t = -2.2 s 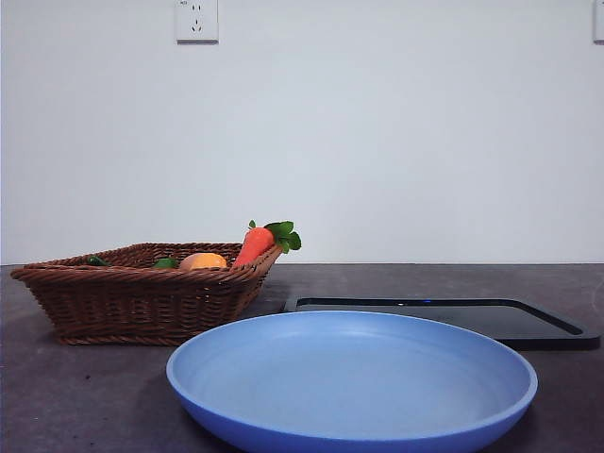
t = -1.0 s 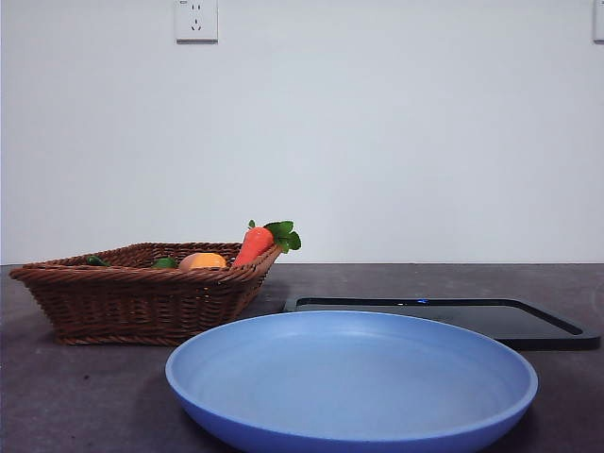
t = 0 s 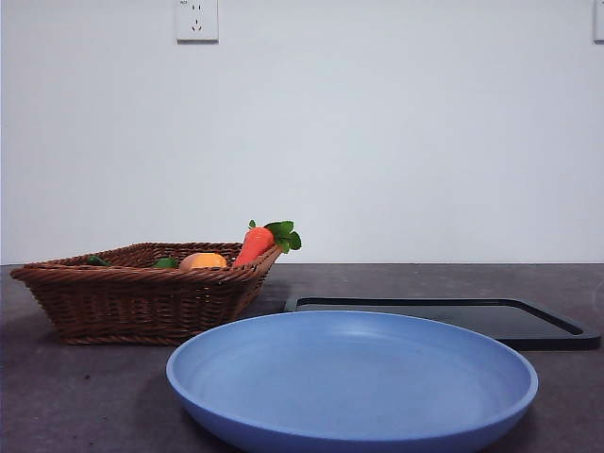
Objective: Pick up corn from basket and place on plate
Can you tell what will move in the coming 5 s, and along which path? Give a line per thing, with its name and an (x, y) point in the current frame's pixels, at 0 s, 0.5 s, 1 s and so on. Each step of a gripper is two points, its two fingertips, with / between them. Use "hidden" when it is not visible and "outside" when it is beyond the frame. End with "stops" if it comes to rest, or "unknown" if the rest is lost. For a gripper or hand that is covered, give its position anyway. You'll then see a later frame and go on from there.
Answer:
blue plate: (352, 382) (352, 382) (352, 382) (358, 381) (387, 330) (445, 205) (470, 150) (446, 199) (409, 230) (371, 248) (369, 249)
orange corn cob: (205, 272) (205, 272) (205, 272) (205, 272) (205, 272) (205, 272) (202, 273) (204, 166) (269, 171) (355, 232) (362, 236)
left gripper: outside outside outside outside (37, 138)/(84, 109) (133, 219)/(196, 200) (177, 280)/(227, 275) (180, 171)/(232, 166) (247, 170)/(309, 168) (338, 225)/(409, 227) (331, 223)/(404, 219)
right gripper: outside (577, 150)/(602, 175) (474, 275)/(513, 297) (460, 335)/(490, 347) (494, 294)/(508, 299) (556, 163)/(568, 172) (581, 114)/(593, 125) (551, 163)/(564, 172) (512, 201)/(524, 209) (473, 229)/(486, 234) (472, 230)/(484, 236)

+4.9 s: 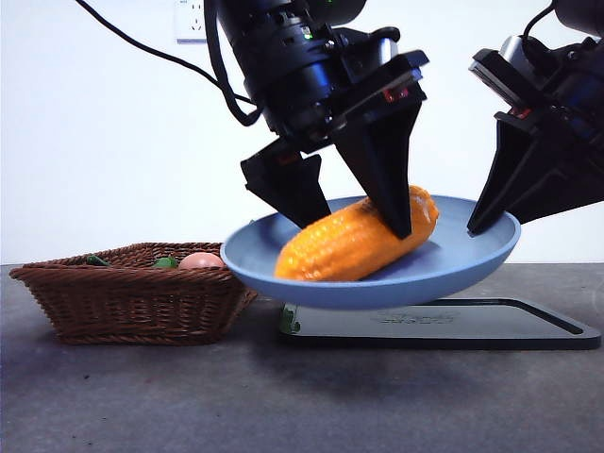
blue plate: (370, 252) (365, 230) (415, 239) (402, 286) (402, 300) stops
orange corn cob: (358, 239) (391, 219) (430, 233) (415, 280) (413, 293) stops
left gripper: (330, 236)/(405, 236) (335, 131)/(399, 94) (312, 40)/(358, 0) (299, 13)/(340, 0) (299, 13)/(340, 0) (299, 13)/(340, 0) outside outside outside outside outside
right gripper: (472, 232)/(484, 238) (475, 215)/(487, 223) (508, 230)/(518, 237) (481, 278)/(493, 285) (484, 256)/(509, 271) (515, 139)/(547, 163) (579, 35)/(598, 60) (586, 27)/(602, 52) stops

